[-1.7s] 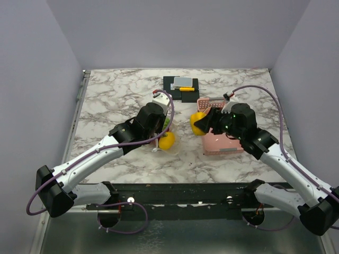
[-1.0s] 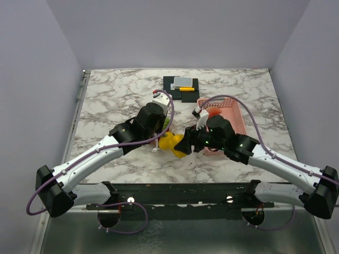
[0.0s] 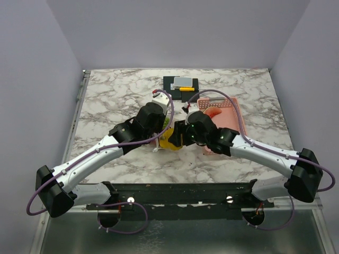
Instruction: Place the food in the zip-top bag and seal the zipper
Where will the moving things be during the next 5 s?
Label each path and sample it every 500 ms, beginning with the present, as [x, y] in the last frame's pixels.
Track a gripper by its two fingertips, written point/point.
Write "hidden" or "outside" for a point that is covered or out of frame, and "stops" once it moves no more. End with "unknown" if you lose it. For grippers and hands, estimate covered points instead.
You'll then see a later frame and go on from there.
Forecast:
yellow bell pepper: [172, 140] [168, 135] [166, 133] [166, 132] stops
robot's right gripper: [170, 139]/[180, 136] [163, 134]/[173, 131] [156, 129]/[166, 127] [155, 129]/[167, 126] [160, 127]/[175, 123] [182, 126]/[198, 124] [208, 120]/[225, 122] [215, 112]/[230, 116] [213, 106]/[219, 107] [213, 103]/[213, 103] [211, 104]/[211, 104]

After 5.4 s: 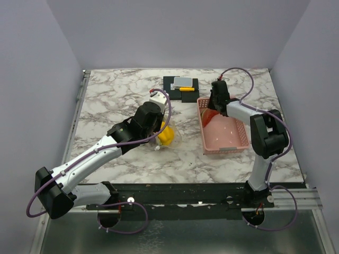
watermelon slice: [209, 116] [215, 126] [219, 134] [219, 134] [219, 134] [218, 134] [218, 134] [219, 130] [221, 126] stops
pink plastic basket: [222, 125] [225, 129] [226, 132] stops
robot's right gripper: [212, 105]/[212, 105] [220, 114]/[220, 114] [230, 129]/[230, 129] [226, 131]/[238, 135] [221, 138]/[232, 140] [221, 144]/[221, 144] [212, 140]/[212, 140] [213, 130]/[213, 130] [215, 124]/[216, 125] [220, 127]/[231, 131] [221, 136]/[233, 139]

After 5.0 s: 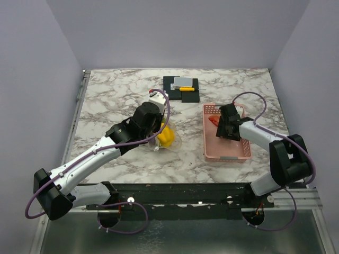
watermelon slice: [220, 125] [219, 123] [219, 121] [222, 119] [217, 119] [196, 130] [178, 136] [172, 132] [168, 129] [164, 127] hidden
robot's right gripper: [221, 135]/[232, 138] [222, 133]/[230, 134] [225, 130]/[225, 130] [229, 129]/[229, 130] [226, 126]/[227, 126] [210, 139]/[210, 139] [193, 144]/[193, 144] [182, 139]/[183, 139] [170, 135]/[171, 135] [166, 130]/[166, 130] [159, 125]/[164, 125]

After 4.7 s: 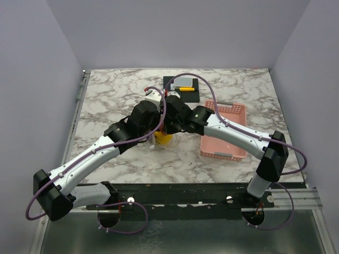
yellow bell pepper: [162, 134] [163, 134] [164, 135] [165, 135] [165, 134] [165, 134] [165, 133] [167, 132] [172, 130] [174, 126] [173, 132]
watermelon slice: [163, 127] hidden hidden hidden hidden hidden hidden [169, 142] [173, 140] [176, 137] [175, 141]
clear zip-top bag with food: [162, 132] [162, 133] [163, 133] [164, 134] [164, 134] [163, 134] [164, 134] [169, 133] [173, 131] [175, 128] [174, 133]
robot's left gripper: [159, 118]/[159, 118] [159, 119]/[159, 119] [158, 120]/[158, 120] [160, 120]/[160, 120] [161, 120]/[161, 120] [161, 120]/[161, 120] [159, 118]/[159, 118] [156, 116]/[156, 116] [159, 137]/[159, 137] [161, 112]/[161, 112] [161, 125]/[161, 125]
robot's right gripper: [165, 129]/[166, 129] [159, 125]/[162, 125] [155, 127]/[159, 127] [166, 126]/[175, 126] [180, 144]/[190, 145] [173, 143]/[181, 145] [178, 138]/[178, 138] [184, 122]/[184, 122] [191, 141]/[191, 141] [190, 118]/[190, 118] [188, 127]/[188, 127]

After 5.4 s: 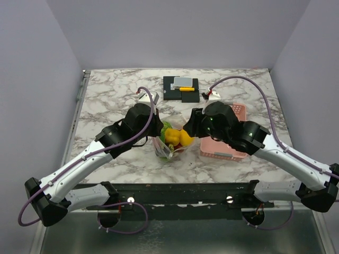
yellow bell pepper: [172, 137] [172, 136] [172, 136] [171, 134] [169, 134] [170, 129] [169, 126] [171, 123] [175, 126] [181, 130] [181, 130]
watermelon slice: [174, 145] [173, 145] [167, 146] [167, 146] [169, 148] [164, 145] [159, 144] [163, 143] [164, 145] [169, 148] [170, 149]
clear zip-top bag with food: [173, 138] [172, 138] [169, 139] [169, 139] [171, 142] [166, 140] [163, 139] [164, 137] [166, 138] [170, 140] [171, 140]
robot's left gripper: [163, 124]/[163, 124] [163, 124]/[163, 124] [163, 124]/[163, 124] [164, 126]/[164, 126] [167, 130]/[167, 130] [167, 134]/[167, 134] [169, 133]/[169, 133] [175, 135]/[175, 135] [167, 131]/[168, 131] [167, 136]/[168, 136] [168, 138]/[169, 138]
robot's right gripper: [184, 127]/[192, 126] [175, 139]/[179, 137] [171, 148]/[174, 146] [173, 143]/[173, 143] [166, 138]/[166, 138] [170, 130]/[170, 130] [170, 126]/[170, 126] [175, 125]/[181, 124] [180, 125]/[189, 124] [193, 144]/[201, 144] [193, 165]/[199, 165]

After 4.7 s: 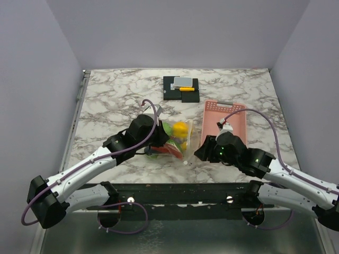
yellow bell pepper: [181, 130] [182, 130] [182, 130] [182, 130] [179, 123] [174, 127] [165, 137] [155, 156] [149, 169] [146, 172] [146, 174]
watermelon slice: [169, 148] [170, 149] [169, 149] [168, 149] [164, 142] [170, 149] [171, 160] [168, 173] [169, 185] [169, 189] [170, 189]
clear zip-top bag with food: [171, 140] [171, 140] [171, 140] [171, 140] [169, 136] [175, 143] [175, 153] [170, 166] [167, 176] [165, 179] [166, 180]
robot's left gripper: [168, 137]/[169, 137] [168, 137]/[169, 138] [168, 137]/[169, 137] [168, 137]/[169, 137] [162, 134]/[164, 134] [153, 126]/[156, 127] [147, 125]/[156, 129] [155, 127]/[164, 146] [164, 136]/[169, 158] [173, 143]/[172, 166] [175, 151]/[172, 172]
robot's right gripper: [195, 152]/[203, 153] [188, 166]/[194, 167] [180, 161]/[186, 163] [182, 161]/[183, 161] [180, 146]/[180, 146] [181, 140]/[181, 140] [179, 142]/[179, 142] [175, 153]/[175, 153] [174, 165]/[174, 165] stops

